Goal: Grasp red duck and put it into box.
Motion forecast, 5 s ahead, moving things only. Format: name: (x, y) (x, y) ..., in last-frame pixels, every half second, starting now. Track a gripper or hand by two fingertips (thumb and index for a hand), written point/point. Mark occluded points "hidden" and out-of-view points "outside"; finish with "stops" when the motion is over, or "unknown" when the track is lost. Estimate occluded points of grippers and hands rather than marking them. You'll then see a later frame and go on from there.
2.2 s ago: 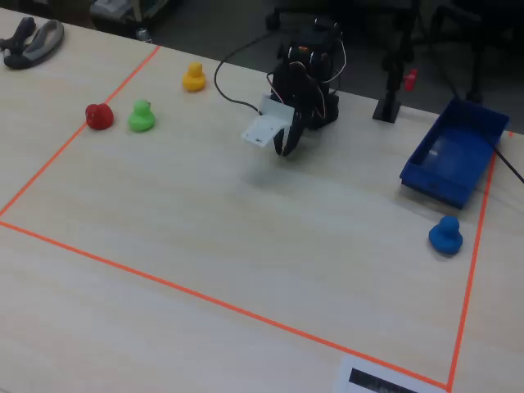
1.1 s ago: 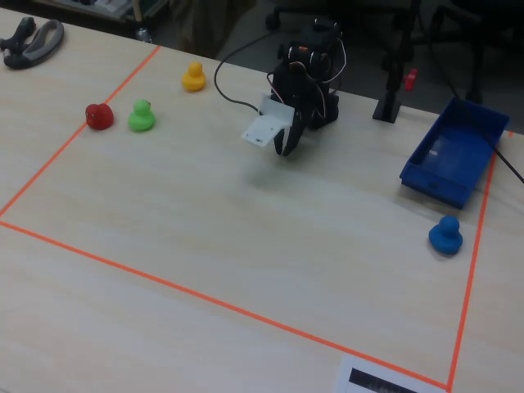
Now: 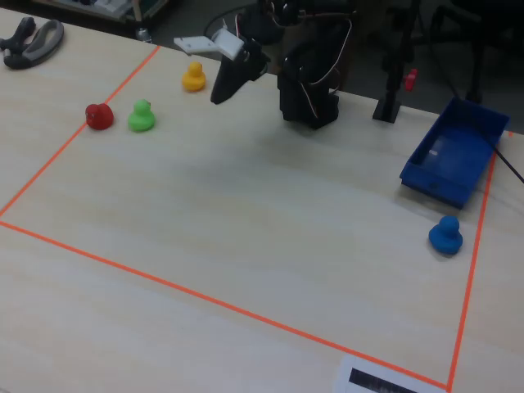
human hand: outside outside outside (522, 84)/(522, 92) (522, 100)/(522, 109) (522, 121)/(520, 133) (522, 130)/(517, 142) (522, 139)/(513, 152) (522, 150)/(508, 164) (522, 156)/(507, 172) (522, 160)/(507, 177)
gripper: (213, 105)/(213, 105) (150, 40)/(148, 48) (109, 23)/(99, 34) (90, 43)/(79, 61) (84, 50)/(74, 70) (76, 63)/(65, 82) (73, 71)/(63, 91) (79, 79)/(70, 100) (86, 90)/(80, 113) (91, 96)/(86, 119) (95, 100)/(92, 123)

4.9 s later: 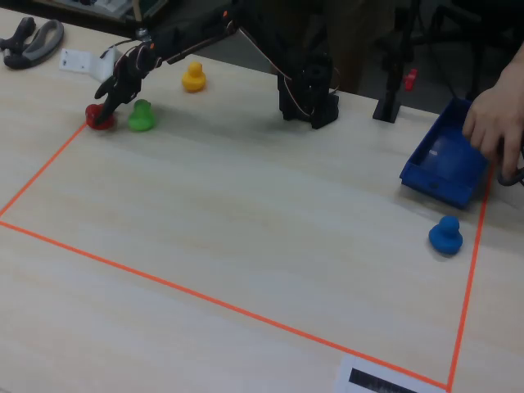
red duck: (99, 116) (97, 119) (89, 104) (75, 77) (199, 103) (311, 118) (376, 121) (420, 114) (443, 122) (445, 152) (445, 159)
gripper: (95, 99)/(90, 122) (97, 108)/(96, 126) (95, 114)/(95, 117) (82, 75)/(80, 77) (211, 105)/(212, 106) (316, 114)/(319, 115) (376, 121)/(381, 122) (413, 109)/(419, 108) (451, 110)/(457, 109) (438, 150)/(445, 149) (415, 151)/(440, 148)

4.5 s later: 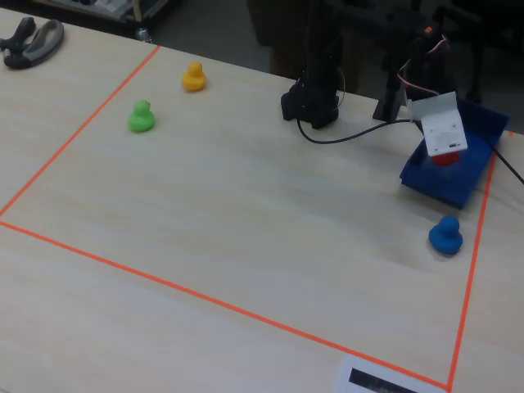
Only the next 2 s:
red duck: (445, 152) (445, 159) (445, 167) stops
gripper: (438, 150)/(445, 149) (415, 151)/(440, 148) (305, 156)/(305, 156) (283, 151)/(283, 151) (288, 159)/(288, 159)

